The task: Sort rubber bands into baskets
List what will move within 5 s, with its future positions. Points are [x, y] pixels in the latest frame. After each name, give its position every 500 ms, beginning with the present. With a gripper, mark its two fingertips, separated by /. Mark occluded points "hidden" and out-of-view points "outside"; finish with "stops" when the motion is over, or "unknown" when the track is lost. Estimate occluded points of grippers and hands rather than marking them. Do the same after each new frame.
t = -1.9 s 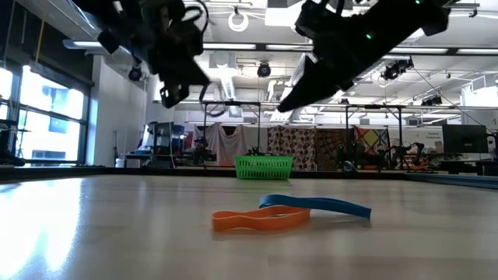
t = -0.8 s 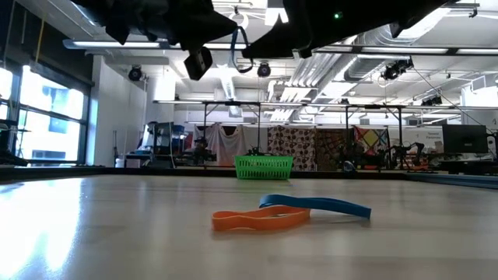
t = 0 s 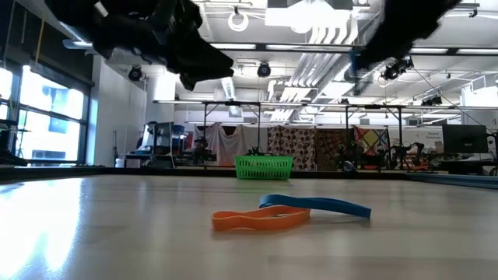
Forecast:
orange rubber band: hidden hidden hidden hidden hidden hidden hidden hidden hidden [439, 155] [366, 79]
blue rubber band: hidden hidden hidden hidden hidden hidden hidden hidden hidden [445, 195] [366, 136]
robot's left gripper: [234, 71]/[233, 63] [230, 71]/[229, 63] [230, 72]/[229, 63] [229, 76]/[227, 67] [229, 76]/[227, 68] [227, 72]/[223, 64] [224, 79]/[220, 72] stops
robot's right gripper: [348, 65]/[348, 65] [477, 52]/[477, 52] outside outside outside outside outside outside outside [431, 123]/[430, 123] [368, 61]/[368, 61]

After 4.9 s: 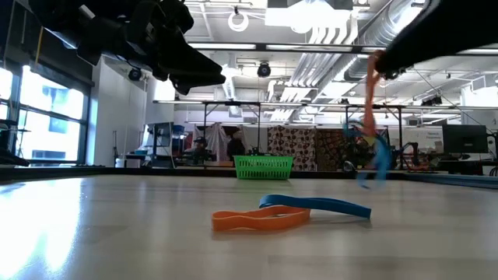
orange rubber band: [371, 95] [343, 16] [317, 73] [340, 155] [336, 174] [290, 147] [244, 120] [208, 96] [180, 73] hidden hidden
blue rubber band: [371, 155] [346, 60] [316, 106] [350, 177] [372, 187] stops
robot's left gripper: [224, 79]/[220, 71] [224, 79]/[220, 71] [222, 88]/[219, 82] [219, 94]/[217, 89] [219, 94]/[217, 89] [212, 93]/[207, 87] [214, 95]/[208, 87] [226, 112]/[224, 105] [201, 98]/[201, 98] [72, 44]/[72, 44] outside
robot's right gripper: [379, 71]/[379, 71] outside [316, 49]/[316, 49] [347, 141]/[347, 141] [357, 194]/[357, 194] [278, 152]/[278, 152] [228, 100]/[228, 100] [227, 94]/[227, 94] [226, 93]/[229, 92] [254, 83]/[260, 80] [270, 92]/[271, 92]

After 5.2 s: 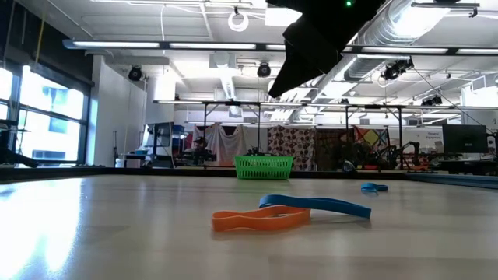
blue rubber band: [315, 205] [315, 205] [315, 205] [315, 205] [315, 205] [315, 203] [376, 159] hidden hidden hidden hidden
robot's left gripper: outside outside outside outside outside outside [44, 4]/outside [73, 18]/[56, 4] [74, 19]/[58, 5] [76, 20]/[60, 6] [85, 25]/[70, 12]
robot's right gripper: [273, 94]/[273, 94] [273, 95]/[274, 95] [284, 94]/[285, 94] [314, 101]/[313, 103] [351, 167]/[336, 172] [343, 214]/[334, 209] [392, 165]/[391, 165] outside outside outside outside

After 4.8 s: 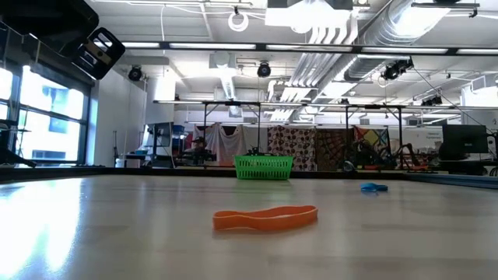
blue rubber band: [373, 187] [373, 187] [373, 187] [373, 187] [373, 187] [356, 170] [303, 99] [286, 57] [276, 30] [274, 28] [272, 27]
robot's left gripper: [82, 23]/[66, 10] [87, 29]/[72, 17] [92, 31]/[78, 20] [133, 39]/[124, 29] [142, 40]/[134, 30] [146, 43]/[139, 34] [164, 37]/[156, 29] [230, 32]/[225, 25] [262, 26]/[261, 25] [268, 5]/[267, 3] [264, 11]/[264, 11]
robot's right gripper: outside outside outside [388, 130]/[393, 131] [359, 185]/[367, 184] [349, 174]/[350, 174] [293, 87]/[293, 87] [272, 33]/[272, 33] [272, 17]/[272, 17] [271, 12]/[271, 12] [272, 12]/[271, 13]

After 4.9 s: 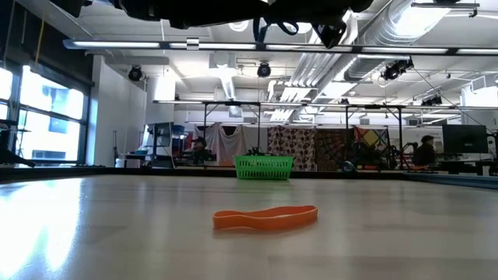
blue rubber band: [272, 27] hidden hidden hidden hidden hidden hidden hidden [222, 2] hidden hidden
robot's left gripper: [266, 11]/[266, 11] [215, 16]/[215, 16] outside outside outside outside [104, 41]/[104, 41] outside outside outside [224, 1]/outside
robot's right gripper: [271, 13]/[271, 13] [275, 4]/[273, 24] [280, 27]/[279, 41] [282, 31]/[281, 44] [284, 36]/[283, 48] [286, 40]/[285, 51] [271, 39]/[272, 52] [244, 10]/[247, 28] [238, 4]/[239, 7] outside [412, 30]/[412, 30]

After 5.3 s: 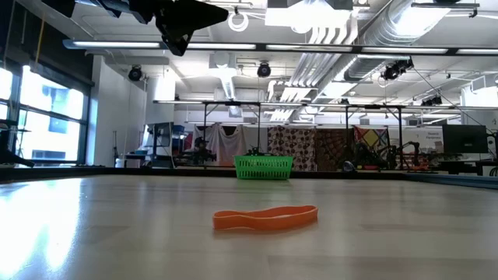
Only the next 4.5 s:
orange rubber band: [265, 219] [265, 219] [265, 219] [265, 219] [265, 219] [265, 219] [265, 219] [252, 203] [231, 143] [220, 102]
robot's left gripper: [225, 13]/outside [228, 2]/outside [231, 7]/outside [232, 6]/outside [232, 9]/outside [239, 12]/outside [190, 32]/[182, 21] [189, 36]/[181, 26] [197, 67]/[192, 59] [202, 112]/[195, 105]
robot's right gripper: outside outside outside outside [449, 22]/[411, 56] [342, 119]/[321, 133] [327, 202]/[305, 198] [319, 219]/[316, 218] [263, 130]/[263, 130] [256, 99]/[256, 99]

